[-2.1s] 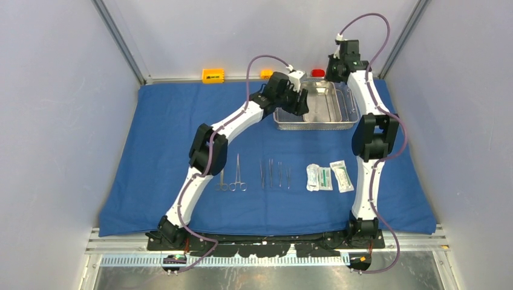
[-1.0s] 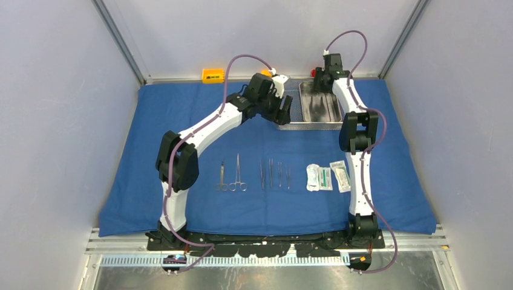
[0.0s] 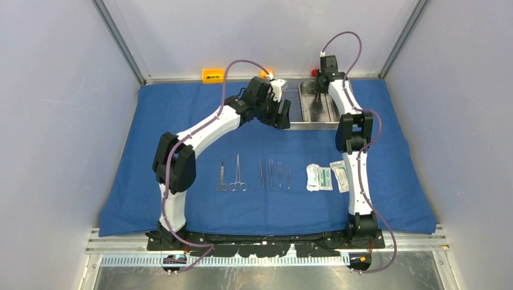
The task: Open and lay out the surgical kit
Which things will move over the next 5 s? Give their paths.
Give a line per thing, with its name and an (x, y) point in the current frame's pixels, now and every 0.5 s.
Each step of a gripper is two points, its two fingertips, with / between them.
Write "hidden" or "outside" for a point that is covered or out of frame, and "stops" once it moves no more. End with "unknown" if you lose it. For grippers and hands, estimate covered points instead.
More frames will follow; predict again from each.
robot's left gripper: (276, 120)/(289, 125) (276, 120)/(289, 126) (275, 116)/(289, 121) (289, 109)/(300, 113) (305, 100)/(314, 103) (309, 99)/(316, 103) (308, 96)/(316, 99) (306, 97)/(314, 102) (300, 88)/(309, 94) (290, 95)/(298, 100) (287, 94)/(296, 99)
robot's right gripper: (317, 92)/(319, 92) (317, 91)/(317, 91) (316, 90)/(316, 90) (317, 87)/(317, 87) (318, 87)/(318, 87) (318, 84)/(318, 84) (318, 85)/(318, 85) (317, 84)/(320, 84) (313, 102)/(316, 102) (312, 105)/(313, 105) (313, 99)/(314, 99)

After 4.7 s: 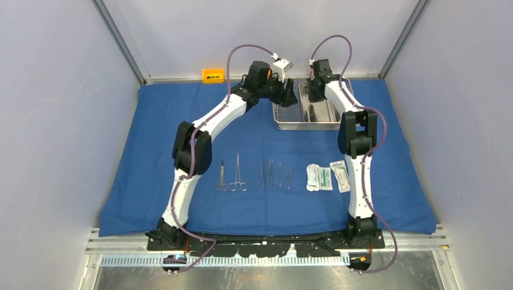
robot's right gripper: (313, 102)/(314, 101) (312, 98)/(315, 98) (310, 87)/(315, 87) (310, 97)/(313, 97) (311, 101)/(312, 101) (311, 97)/(311, 97) (311, 95)/(312, 95) (310, 92)/(311, 92) stops

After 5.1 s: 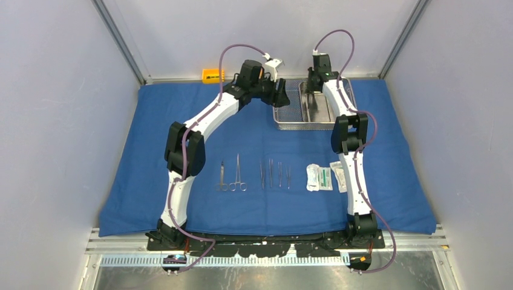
slim metal scalpel handle: (306, 110) (306, 110) (306, 110) (306, 110) (308, 106) (312, 97) (314, 90) (310, 88) (302, 89) (301, 94) (300, 95)
robot's left gripper: (281, 98)/(289, 102) (280, 98)/(289, 102) (279, 97)/(288, 101) (279, 97)/(288, 101) (280, 96)/(289, 100) (285, 96)/(293, 98) (296, 95)/(302, 96) (291, 100)/(298, 101) (295, 95)/(303, 93) (298, 94)/(304, 92) (300, 95)/(304, 94)
robot's right gripper: (309, 89)/(313, 89) (308, 91)/(312, 91) (310, 91)/(312, 91) (311, 90)/(312, 90) (312, 90)/(312, 90) (313, 85)/(313, 85) (313, 83)/(313, 83) (313, 75)/(313, 75) (302, 77)/(302, 77) (301, 81)/(301, 81) (300, 83)/(300, 83)

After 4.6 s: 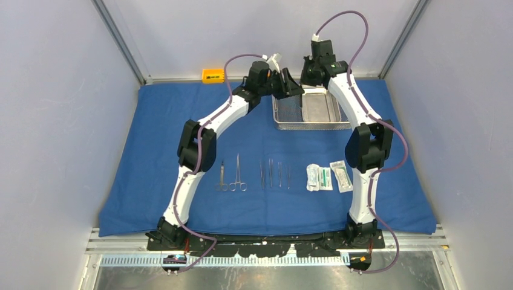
slim metal scalpel handle: (301, 95) (300, 95) (299, 97) (289, 108) (254, 140) (224, 169) (209, 178) (203, 177) (200, 176) stops
robot's left gripper: (299, 93)/(304, 91) (300, 95)/(304, 93) (302, 93)/(302, 92) (296, 104)/(296, 103) (260, 129)/(260, 129) (222, 175)/(222, 174) (209, 176)/(209, 175) (203, 172)/(204, 171) (199, 172)/(200, 172) stops
robot's right gripper: (301, 82)/(301, 82) (300, 83)/(300, 83) (300, 82)/(300, 82) (296, 79)/(304, 80) (298, 91)/(306, 92) (296, 101)/(304, 101) (293, 104)/(299, 105) stops

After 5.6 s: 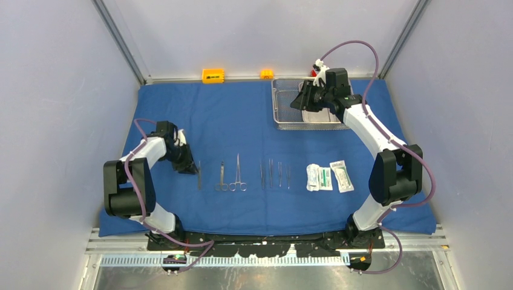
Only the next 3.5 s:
robot's left gripper: (194, 172)/(197, 171) (195, 170)/(201, 169) (193, 162)/(204, 162) (187, 147)/(204, 153) (179, 110)/(203, 117) (180, 114)/(205, 118) (173, 114)/(199, 118) (174, 116)/(200, 120)
robot's right gripper: (291, 106)/(298, 106) (291, 106)/(298, 106) (293, 108)/(299, 108) (298, 109)/(307, 109) (330, 104)/(351, 106) (344, 109)/(370, 112) (336, 114)/(360, 116) (338, 112)/(363, 114)

